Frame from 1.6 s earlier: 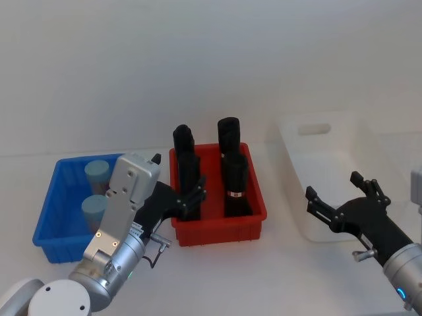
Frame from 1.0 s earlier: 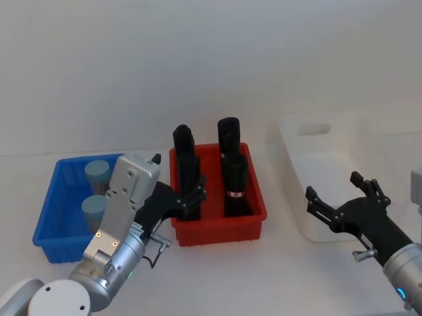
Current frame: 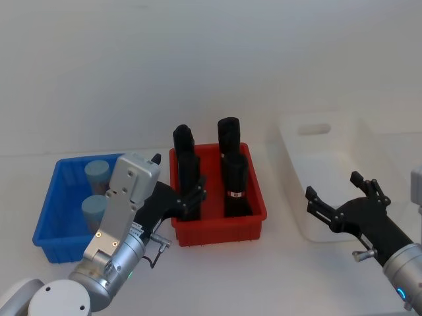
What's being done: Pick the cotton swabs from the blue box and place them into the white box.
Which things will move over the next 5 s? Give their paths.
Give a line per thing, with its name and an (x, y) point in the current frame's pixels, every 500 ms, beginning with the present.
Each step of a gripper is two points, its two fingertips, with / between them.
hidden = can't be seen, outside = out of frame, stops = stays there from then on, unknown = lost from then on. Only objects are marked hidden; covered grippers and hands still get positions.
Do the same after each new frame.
cotton swab jar with light blue lid: (98, 215) hidden hidden hidden (98, 215) (98, 215) (97, 214) (95, 213) (98, 204) (114, 190) (138, 183)
robot's left gripper: (158, 160)/(200, 180) (156, 160)/(199, 179) (139, 164)/(180, 179) (109, 175)/(149, 186) (84, 187)/(124, 195) (78, 195)/(116, 201) (74, 200)/(111, 205) (79, 200)/(104, 202) (83, 190)/(107, 194) (101, 162)/(125, 170) (132, 145)/(155, 157)

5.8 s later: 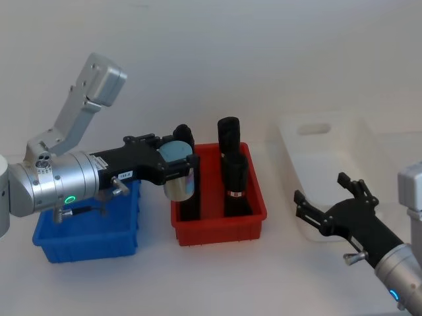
cotton swab jar with light blue lid: (177, 171) (182, 172) (184, 172) (184, 172) (184, 172) (184, 172) (183, 171) (185, 169) (203, 162) (256, 147) (314, 144)
robot's left gripper: (172, 143)/(193, 160) (177, 144)/(198, 162) (179, 144)/(199, 162) (179, 144)/(199, 162) (179, 144)/(200, 162) (179, 144)/(200, 162) (179, 144)/(199, 162) (174, 140)/(204, 167) stops
robot's right gripper: (296, 195)/(338, 177) (259, 207)/(297, 181) (218, 220)/(251, 185) (188, 215)/(217, 177) (178, 201)/(208, 165) (168, 195)/(196, 165) (166, 188)/(186, 167) (168, 184)/(189, 164) (188, 176)/(209, 158) (238, 159)/(262, 145) (299, 150)/(325, 140)

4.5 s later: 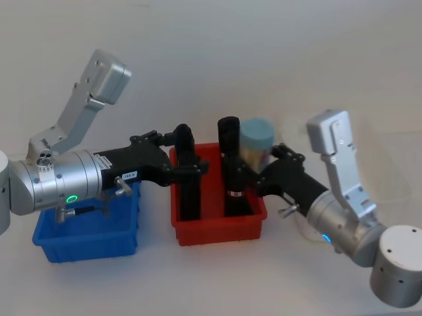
cotton swab jar with light blue lid: (256, 147) (314, 144) (343, 178) (349, 207) (354, 210) (357, 211) (361, 208) (363, 207) (363, 207) (363, 207) hidden
robot's left gripper: (174, 140)/(204, 167) (174, 140)/(204, 167) (174, 140)/(204, 167) (174, 140)/(204, 167) (174, 140)/(204, 167) (172, 145)/(205, 171) (168, 149)/(205, 174) (162, 155)/(203, 177) (158, 160)/(201, 180) stops
robot's right gripper: (238, 159)/(262, 145) (299, 150)/(325, 140) (333, 158)/(358, 151) (336, 160)/(375, 150) (338, 155)/(378, 145) (329, 166)/(370, 155) (318, 180)/(360, 166) (309, 191)/(352, 175) (309, 191)/(352, 175) (309, 191)/(351, 176) (296, 188)/(337, 171)

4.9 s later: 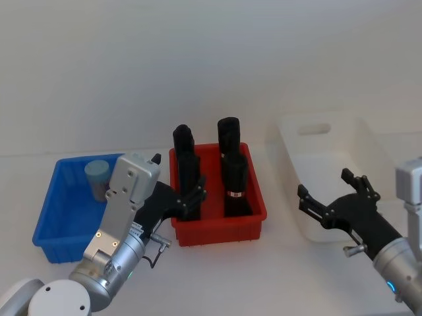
black folded umbrella: (236, 186) (236, 186) (236, 186) (236, 186) (236, 185) (239, 168) (255, 143) (287, 126) (316, 129) (323, 144) (325, 162)
robot's right gripper: (300, 189)/(342, 172) (273, 181)/(311, 163) (245, 180)/(278, 161) (221, 184)/(250, 163) (218, 178)/(235, 166) (224, 158)/(237, 150) (243, 127)/(256, 120) (277, 108)/(291, 103) (309, 107)/(325, 102) (311, 111)/(346, 102) (312, 113)/(354, 103)

